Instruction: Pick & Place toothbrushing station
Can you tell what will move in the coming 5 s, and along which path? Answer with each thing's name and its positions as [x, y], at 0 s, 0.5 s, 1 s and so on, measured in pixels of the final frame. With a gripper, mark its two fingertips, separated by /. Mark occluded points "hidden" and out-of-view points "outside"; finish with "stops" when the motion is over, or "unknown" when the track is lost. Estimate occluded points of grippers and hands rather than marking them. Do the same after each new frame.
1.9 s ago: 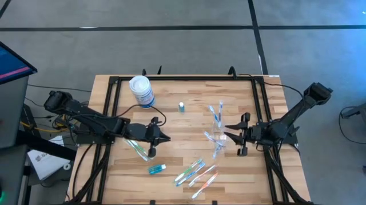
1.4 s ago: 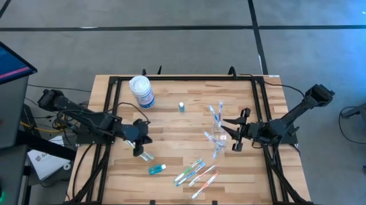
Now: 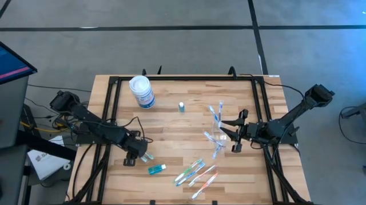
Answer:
light blue and white toothbrush: [136, 150] [138, 150] [140, 151] [142, 151] [156, 141] [169, 131] [182, 121] [189, 125] [193, 125] [194, 125] [196, 124]
robot's left gripper: [138, 150]/[137, 155] [136, 149]/[134, 154] [137, 150]/[136, 153] [143, 151]/[143, 152] [162, 142]/[162, 143] [174, 127]/[174, 127] [183, 122]/[183, 123] [190, 125]/[190, 125] [195, 126]/[195, 126] stops
robot's right gripper: [220, 127]/[222, 122] [220, 127]/[221, 122] [220, 127]/[221, 122] [220, 127]/[221, 122] [218, 128]/[218, 123] [209, 126]/[210, 121] [196, 124]/[197, 119] [193, 125]/[193, 120] [193, 125]/[193, 120] stops

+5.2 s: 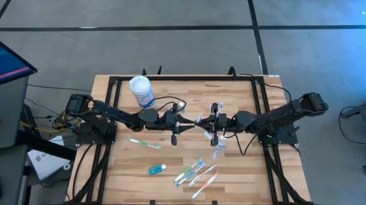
light blue and white toothbrush: [197, 122] [207, 114] [217, 115] [221, 115] [221, 116] [219, 117] [218, 118] stops
robot's left gripper: [195, 123]/[195, 126] [185, 123]/[185, 127] [182, 129]/[181, 133] [181, 130]/[180, 133] [181, 130]/[180, 133] [181, 130]/[180, 134] [181, 130]/[180, 133] [181, 130]/[180, 133] [181, 130]/[180, 134] [181, 131]/[180, 134] [177, 137]/[177, 140]
robot's right gripper: [194, 122]/[194, 122] [204, 114]/[204, 114] [216, 111]/[216, 111] [219, 112]/[219, 112] [220, 113]/[220, 113] [217, 116]/[217, 116] [216, 117]/[217, 116] [216, 117]/[217, 116] [215, 118]/[218, 113] [217, 117]/[221, 112] [221, 121]/[223, 115]

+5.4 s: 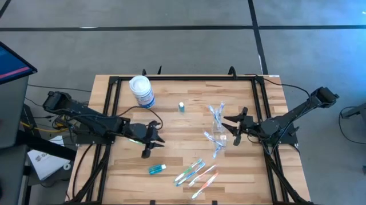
green and white toothbrush: [144, 143] [144, 143] [144, 143] [143, 143] [143, 142] [150, 143] [158, 140] [164, 134] [169, 128] [175, 126] [181, 126]
robot's left gripper: [165, 142]/[164, 146] [156, 140]/[155, 144] [151, 138]/[151, 145] [145, 140]/[145, 146] [145, 141]/[145, 144] [150, 144]/[150, 144] [162, 141]/[162, 141] [170, 135]/[170, 135] [172, 125]/[172, 125] [183, 125]/[183, 125] [192, 124]/[192, 124]
robot's right gripper: [222, 123]/[224, 117] [222, 123]/[223, 118] [222, 123]/[223, 118] [222, 123]/[223, 118] [222, 123]/[223, 118] [222, 123]/[223, 118] [222, 123]/[223, 118] [222, 122]/[223, 118] [212, 124]/[213, 119] [201, 125]/[202, 119] [200, 125]/[201, 120]

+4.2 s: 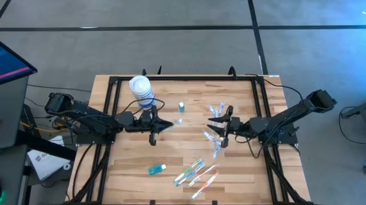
green and white toothbrush: [171, 126] [177, 126] [184, 126] [190, 126] [191, 126] [193, 125] [200, 124] [213, 125] [219, 128] [221, 132] [223, 135]
robot's left gripper: [173, 124]/[173, 124] [187, 125]/[187, 125] [193, 122]/[193, 122] [193, 123]/[193, 123] [193, 124]/[193, 124] [193, 123]/[193, 125] [185, 122]/[185, 125] [183, 123]/[182, 127] stops
robot's right gripper: [207, 125]/[208, 120] [200, 125]/[202, 120] [199, 126]/[200, 120] [195, 124]/[196, 119] [192, 124]/[193, 121] [193, 123]/[193, 123] [199, 120]/[199, 120] [214, 119]/[214, 118] [221, 127]/[221, 126] [222, 130]/[222, 130] [224, 132]/[224, 132]

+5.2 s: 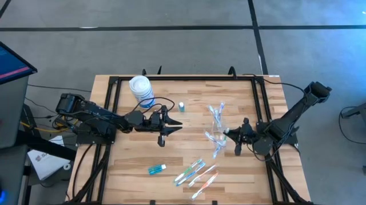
robot's left gripper: [183, 124]/[182, 127] [183, 124]/[182, 127] [183, 124]/[182, 127] [183, 124]/[182, 127] [183, 124]/[182, 127] [183, 124]/[182, 127] [183, 124]/[182, 127] [183, 125]/[183, 128] [177, 140]/[177, 143] [177, 120]/[178, 123] [183, 109]/[185, 114]
robot's right gripper: [224, 132]/[224, 132] [222, 134]/[222, 133] [220, 136]/[221, 135] [220, 136]/[221, 135] [220, 135]/[221, 131] [220, 135]/[222, 129] [220, 132]/[222, 125] [216, 121]/[217, 114] [212, 125]/[213, 118] stops

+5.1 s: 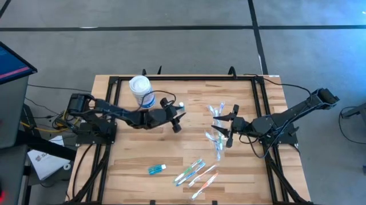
robot's left gripper: [183, 107]/[185, 112] [182, 100]/[185, 105] [185, 101]/[187, 106] [184, 101]/[188, 106] [183, 98]/[187, 104] [183, 100]/[187, 106] [183, 100]/[187, 106] [182, 101]/[186, 106] [181, 102]/[186, 108] [182, 104]/[186, 110] [181, 107]/[185, 112]

